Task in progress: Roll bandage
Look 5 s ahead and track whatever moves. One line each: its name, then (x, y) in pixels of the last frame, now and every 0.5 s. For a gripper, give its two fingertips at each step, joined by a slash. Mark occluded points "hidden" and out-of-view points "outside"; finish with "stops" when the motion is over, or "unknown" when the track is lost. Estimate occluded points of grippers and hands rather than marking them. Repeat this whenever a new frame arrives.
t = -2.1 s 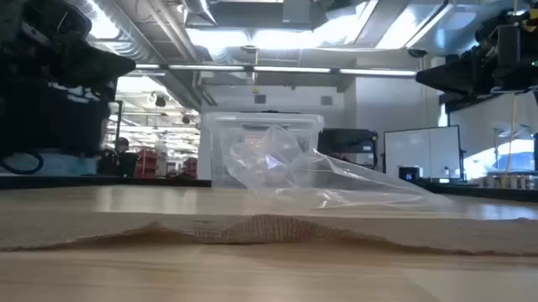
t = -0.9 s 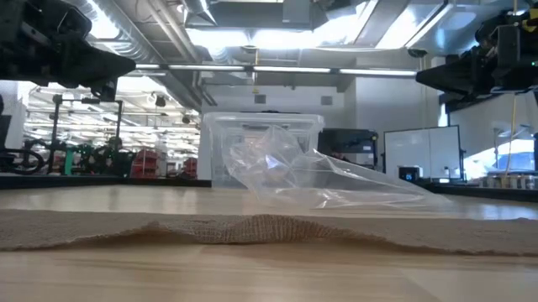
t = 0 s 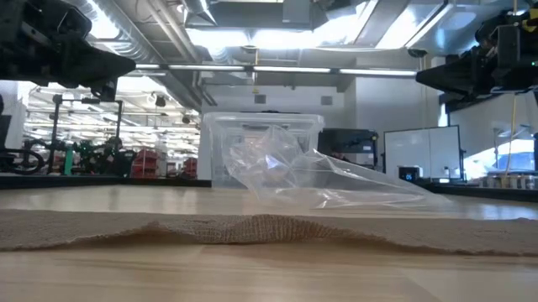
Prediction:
tan elastic bandage: (269, 230) (269, 230) (269, 230) (269, 230) (269, 230) (269, 230) (269, 230) (271, 230) (287, 226) (329, 200) (283, 184)
robot's left gripper: (132, 69)/(132, 69) (133, 64)/(133, 64) (135, 14)/(135, 14) (156, 38)/(156, 38) (159, 36)/(159, 36) (158, 44)/(158, 44) (157, 48)/(157, 48) (159, 52)/(159, 52) (167, 60)/(167, 60) (195, 27)/(195, 27) (257, 7)/(257, 7)
robot's right gripper: (417, 81)/(416, 83) (419, 58)/(418, 62) (431, 4)/(428, 9) (413, 43)/(410, 52) outside outside outside outside outside (432, 76)/(429, 74) (339, 61)/(336, 60)

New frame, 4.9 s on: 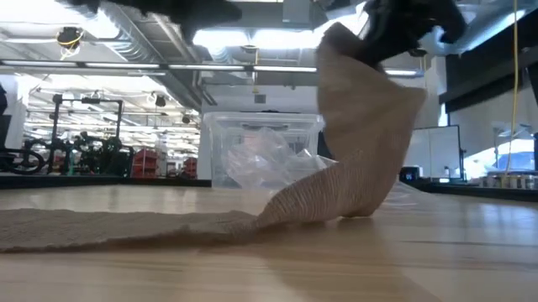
tan elastic bandage: (284, 185) (280, 184) (277, 183) (273, 182) (272, 183) (266, 190) (196, 158) (185, 145) (205, 137) (225, 124) (249, 118)
robot's left gripper: (245, 11)/(245, 11) (295, 26)/(297, 18) (295, 42)/(297, 34) (291, 45)/(292, 38) (292, 59)/(293, 53) (294, 80)/(294, 80) outside outside outside outside outside
robot's right gripper: (350, 68)/(348, 67) (322, 62)/(320, 62) (320, 76)/(318, 76) (316, 75)/(314, 75) (310, 78)/(308, 78) (311, 93)/(309, 94) (374, 25)/(365, 37) outside outside outside outside

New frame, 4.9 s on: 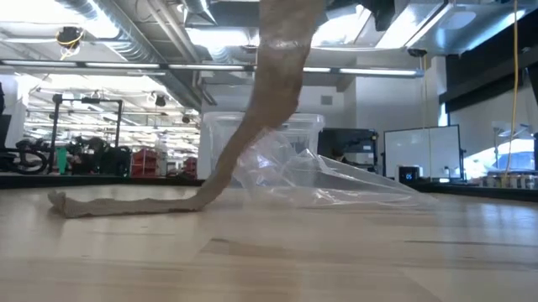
tan elastic bandage: (246, 119) (260, 114) (268, 111) (265, 110) (261, 109) (259, 109) (261, 110) (258, 105) (265, 108) (282, 77) (299, 46)
robot's left gripper: outside outside outside outside outside outside outside outside outside outside (244, 44)/(244, 44)
robot's right gripper: outside outside outside outside (311, 29)/(314, 48) (319, 46)/(319, 68) (307, 54)/(311, 72) (298, 69)/(298, 70) (303, 14)/(303, 14) outside outside

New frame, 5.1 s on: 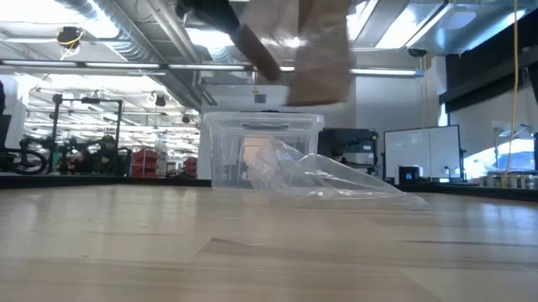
tan elastic bandage: (303, 40) (294, 71) (291, 88) (255, 99) (266, 96) (272, 79) (263, 72) (218, 64) (232, 98) (260, 109) (264, 104)
robot's left gripper: (238, 33)/(238, 33) outside outside outside outside outside outside outside outside outside outside
robot's right gripper: outside outside outside outside outside/(317, 11) outside (292, 6)/(286, 30) outside outside (298, 10)/(287, 43) (278, 15)/(269, 43)

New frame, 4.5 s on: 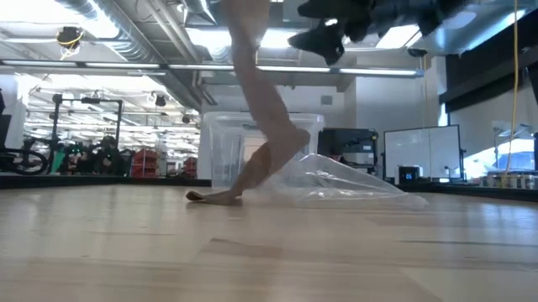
tan elastic bandage: (260, 109) (264, 104) (268, 100) (277, 100) (281, 102) (275, 104) (270, 106) (273, 107) (281, 107) (286, 106) (268, 106)
robot's right gripper: (298, 10)/(287, 43) (278, 15)/(269, 43) (261, 11)/(256, 21) (280, 38)/(280, 39) (319, 23)/(311, 37) outside outside outside outside outside outside

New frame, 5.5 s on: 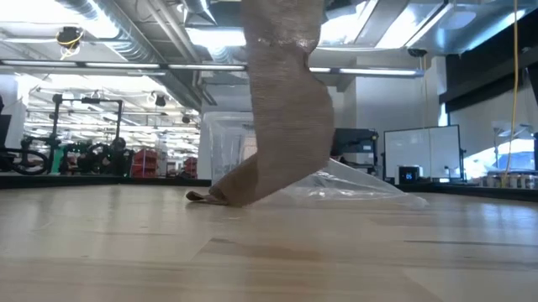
tan elastic bandage: (282, 102) (280, 102) (281, 100) (244, 103) (240, 103) (246, 102) (246, 102) (240, 102) (241, 103) (256, 105) (254, 104)

